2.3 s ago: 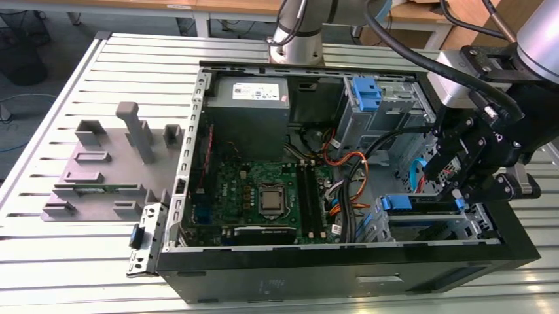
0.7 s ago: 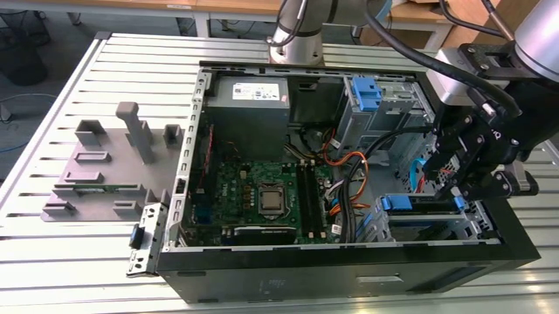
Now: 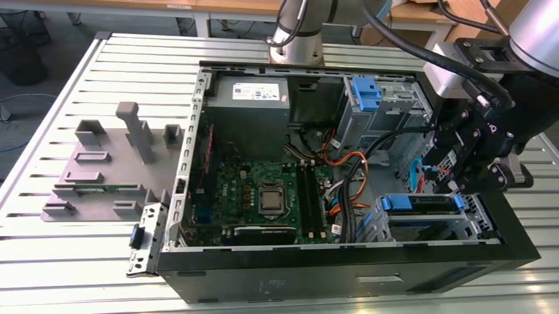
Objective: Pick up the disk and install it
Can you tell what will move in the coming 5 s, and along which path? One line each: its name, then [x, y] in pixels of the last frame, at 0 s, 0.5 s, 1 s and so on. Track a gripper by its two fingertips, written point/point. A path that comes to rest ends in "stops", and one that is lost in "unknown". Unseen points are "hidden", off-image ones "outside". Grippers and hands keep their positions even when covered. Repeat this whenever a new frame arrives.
black robot gripper: [423, 166]/[434, 190] [423, 166]/[434, 190] [422, 167]/[434, 191] [422, 169]/[432, 194] [422, 170]/[432, 194] [422, 171]/[432, 193] [423, 173]/[431, 191] [425, 178]/[427, 187] stops

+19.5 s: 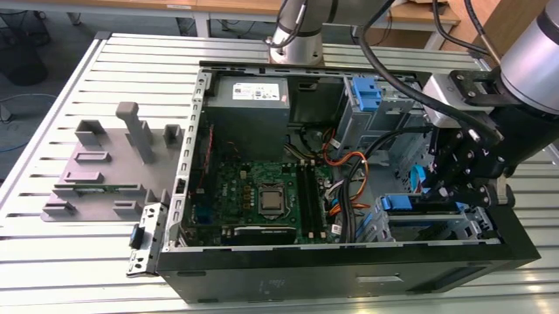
black robot gripper: [423, 186]/[426, 195] [426, 185]/[430, 195] [430, 185]/[433, 195] [432, 185]/[436, 195] [434, 184]/[438, 195] [436, 183]/[439, 194] stops

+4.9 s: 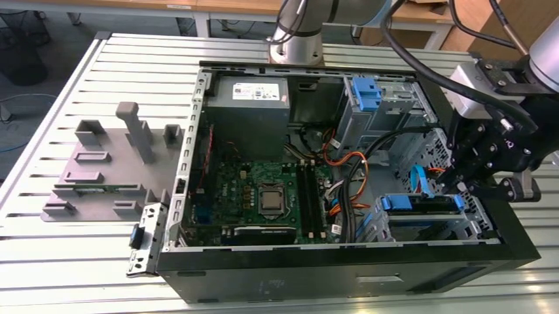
black robot gripper: [438, 181]/[441, 191] [438, 179]/[441, 190] [438, 178]/[441, 188] [438, 176]/[441, 187] [438, 175]/[441, 185] [438, 174]/[441, 184] [438, 172]/[441, 184] [438, 171]/[442, 185] [435, 167]/[445, 190] stops

